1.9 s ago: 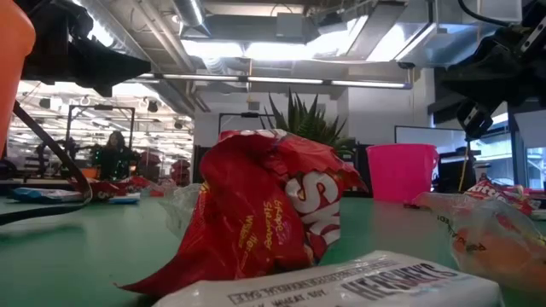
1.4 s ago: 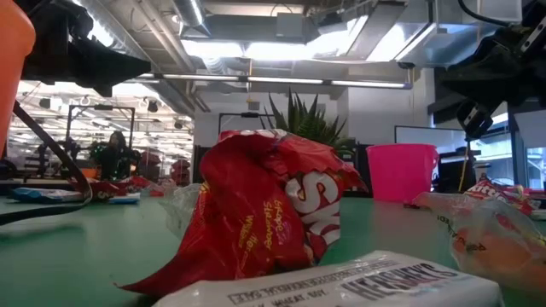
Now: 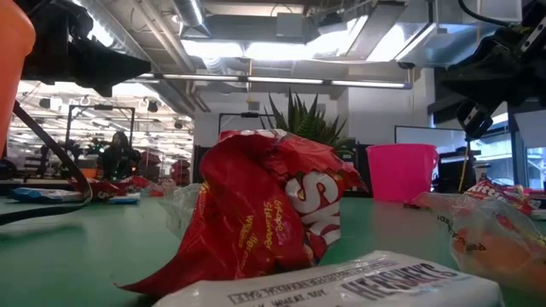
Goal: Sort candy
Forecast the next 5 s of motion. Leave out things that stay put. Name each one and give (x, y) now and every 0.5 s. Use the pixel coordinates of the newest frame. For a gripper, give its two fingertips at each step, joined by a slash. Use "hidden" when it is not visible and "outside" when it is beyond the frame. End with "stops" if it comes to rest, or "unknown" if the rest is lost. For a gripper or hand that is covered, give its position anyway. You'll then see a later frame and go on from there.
small red candy wrapper: (104, 190) (104, 190) (104, 190) (104, 190) (104, 190) (104, 190) (104, 190) (104, 190) (102, 190) (94, 191) (110, 160)
robot's left gripper: (151, 68)/(151, 68) outside outside outside (185, 44)/(185, 44) (189, 66)/(193, 63) (157, 121)/(161, 120) (144, 152)/(145, 152) (97, 175)/(94, 175) (93, 187)/(89, 187) (112, 166)/(112, 166)

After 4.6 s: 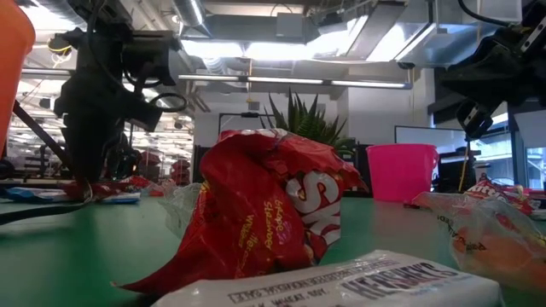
small red candy wrapper: (92, 191) (114, 153) (109, 4) hidden hidden hidden hidden hidden hidden hidden hidden
robot's left gripper: (92, 189)/(89, 189) (118, 145)/(118, 145) outside outside outside outside (43, 16)/outside (110, 12)/(99, 3) outside outside outside
robot's right gripper: (442, 84)/(442, 85) (442, 84)/(442, 85) (442, 84)/(442, 85) (442, 84)/(442, 85) (442, 84)/(442, 85) (442, 84)/(442, 85) (431, 53)/(431, 54) (435, 12)/(435, 13) (412, 22)/(412, 22) (433, 54)/(432, 60) (471, 103)/(476, 108)

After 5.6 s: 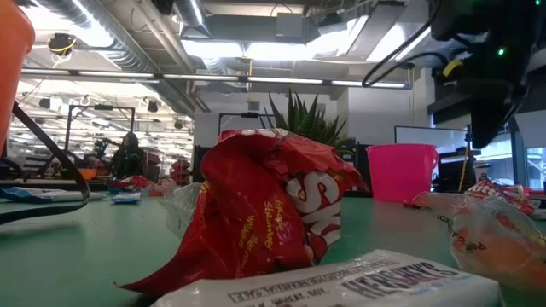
yellow-green wrapped candy: hidden hidden hidden hidden (464, 169) (424, 103) (411, 103) (412, 113) hidden hidden hidden
robot's right gripper: (476, 151)/(482, 149) (501, 186)/(510, 185) (495, 206)/(505, 206) (495, 204)/(496, 204) (461, 165)/(462, 165) (418, 92)/(418, 92) (399, 99)/(399, 99) (406, 110)/(407, 111) (393, 104)/(398, 107) (445, 124)/(448, 129) (501, 160)/(500, 163)

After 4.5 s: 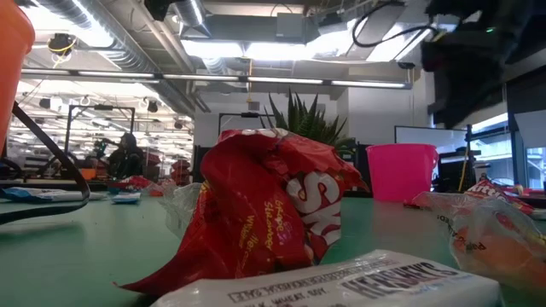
teal wrapped candy: hidden hidden hidden hidden (449, 154) (427, 138) (409, 127) (405, 129) hidden hidden hidden
red Skittles wrapper: (495, 196) (495, 196) (495, 196) (488, 196) (471, 195) stops
robot's right gripper: (445, 124)/(448, 129) (501, 160)/(500, 163) (515, 205)/(516, 205) (512, 210)/(513, 210) (478, 174)/(478, 174) (427, 126)/(427, 126) (411, 130)/(411, 130) (411, 131)/(411, 131) (410, 131)/(412, 132) (422, 114)/(425, 118) (493, 147)/(495, 152)

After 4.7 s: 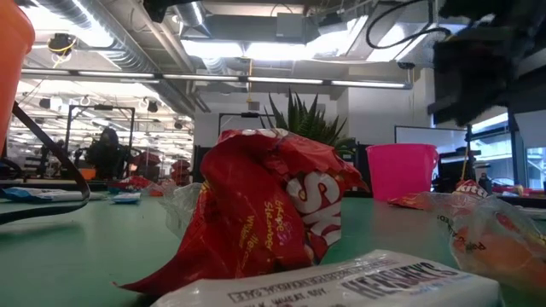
white and blue candy bar wrapper: (510, 211) (510, 211) (510, 211) (507, 211) (505, 211) (490, 187) (460, 122) (448, 38) hidden hidden hidden
robot's right gripper: (458, 122)/(460, 127) (514, 171)/(516, 175) (501, 196)/(506, 193) (505, 225)/(511, 218) (509, 223)/(513, 220) (491, 193)/(494, 193) (465, 122)/(467, 128) (459, 32)/(454, 47) outside/(459, 2) outside outside

